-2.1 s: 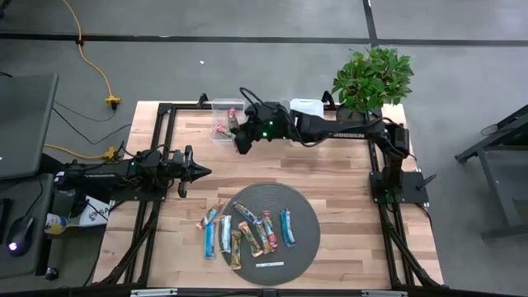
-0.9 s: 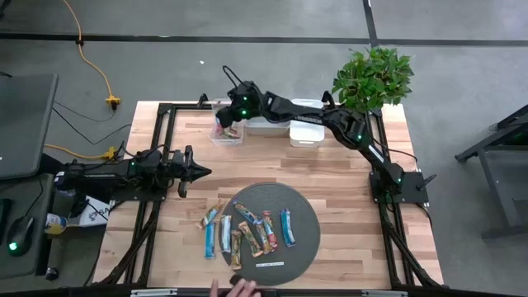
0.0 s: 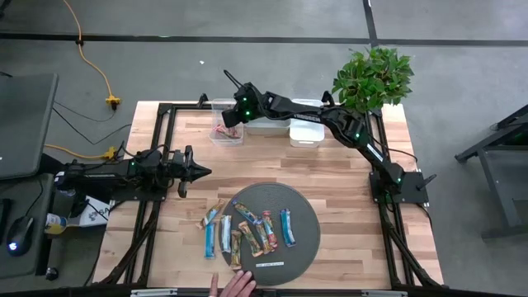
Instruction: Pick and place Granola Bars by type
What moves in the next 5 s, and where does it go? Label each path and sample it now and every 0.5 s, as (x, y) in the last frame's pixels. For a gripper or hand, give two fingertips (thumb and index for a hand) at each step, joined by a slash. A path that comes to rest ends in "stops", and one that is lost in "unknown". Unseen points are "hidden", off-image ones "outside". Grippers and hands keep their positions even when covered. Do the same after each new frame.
human hand: (216, 273)/(242, 271) (216, 273)/(242, 271) (217, 273)/(242, 271) (218, 275)/(242, 271) (225, 280)/(246, 279) outside outside outside outside outside outside
robot's right gripper: (226, 118)/(228, 117) (225, 118)/(228, 117) (225, 120)/(227, 119) (222, 120)/(227, 117) (217, 113)/(222, 110) (219, 106)/(224, 102) (227, 124)/(232, 116) (239, 157)/(243, 148) (263, 172)/(271, 164) (268, 190)/(278, 185) (271, 211)/(280, 207)

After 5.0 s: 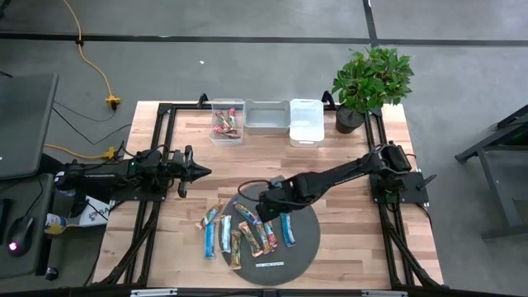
pink granola bar: (270, 229) (270, 229) (270, 229) (270, 229) (270, 229) (269, 230) (268, 231) (265, 227) (256, 187) (247, 144) (236, 117)
robot's right gripper: (271, 211)/(280, 207) (271, 222)/(280, 219) (266, 229)/(275, 225) (264, 226)/(274, 223) (263, 225)/(272, 222) (262, 225)/(271, 221) (263, 225)/(269, 223) (263, 224)/(265, 222) (253, 183)/(255, 182) (241, 133)/(243, 131) (234, 104)/(235, 102)

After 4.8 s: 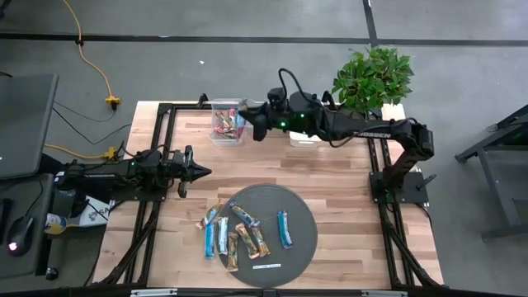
pink granola bar: (241, 120) (229, 113) (213, 114) (216, 116) (220, 118) (224, 120) (227, 124) stops
robot's right gripper: (239, 112)/(240, 110) (227, 104)/(228, 103) (211, 103)/(212, 102) (203, 100)/(205, 98) (217, 102)/(219, 101) (225, 113)/(227, 112) (228, 118)/(230, 117) (228, 117)/(230, 116) (226, 118)/(230, 117) (223, 112)/(229, 109) (227, 103)/(232, 97)

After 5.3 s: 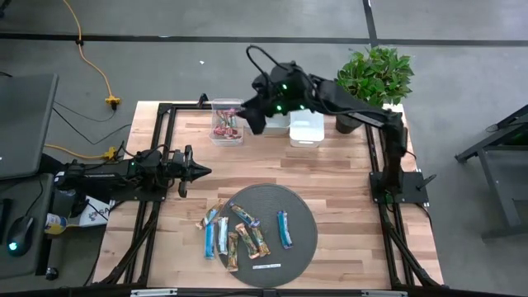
robot's right gripper: (236, 114)/(241, 107) (253, 150)/(260, 143) (265, 192)/(275, 187) (277, 214)/(287, 211) (279, 226)/(288, 223) (273, 234)/(282, 231) (257, 237)/(266, 233) (266, 233)/(276, 228) (277, 229)/(286, 224) stops

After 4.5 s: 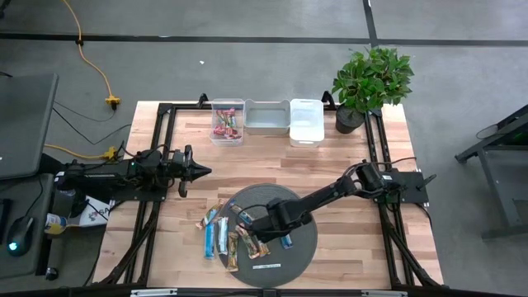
blue granola bar: (284, 229) (284, 229) (283, 229) (280, 230) (277, 230) (265, 189) (254, 148) (248, 120) (252, 111) (256, 101) (259, 103)
robot's right gripper: (279, 229)/(288, 225) (277, 228)/(286, 224) (278, 226)/(285, 223) (279, 226)/(282, 225) (273, 225)/(276, 224) (257, 192)/(259, 191) (238, 153)/(240, 151) (249, 113)/(250, 111) (256, 94)/(257, 92) (252, 104)/(252, 101) (252, 104)/(252, 101)

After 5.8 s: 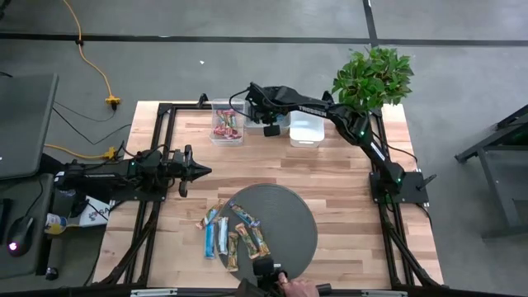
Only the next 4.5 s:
human hand: (281, 274)/(293, 280) (278, 276)/(290, 282) (279, 280)/(289, 288) (278, 285)/(288, 295) outside outside outside outside outside outside
robot's right gripper: (265, 117)/(264, 114) (262, 117)/(262, 114) (263, 119)/(262, 113) (255, 121)/(257, 114) (239, 162)/(241, 155) (253, 202)/(256, 195) (255, 224)/(258, 216) (248, 230)/(253, 222) (242, 224)/(247, 213) (238, 220)/(243, 209)

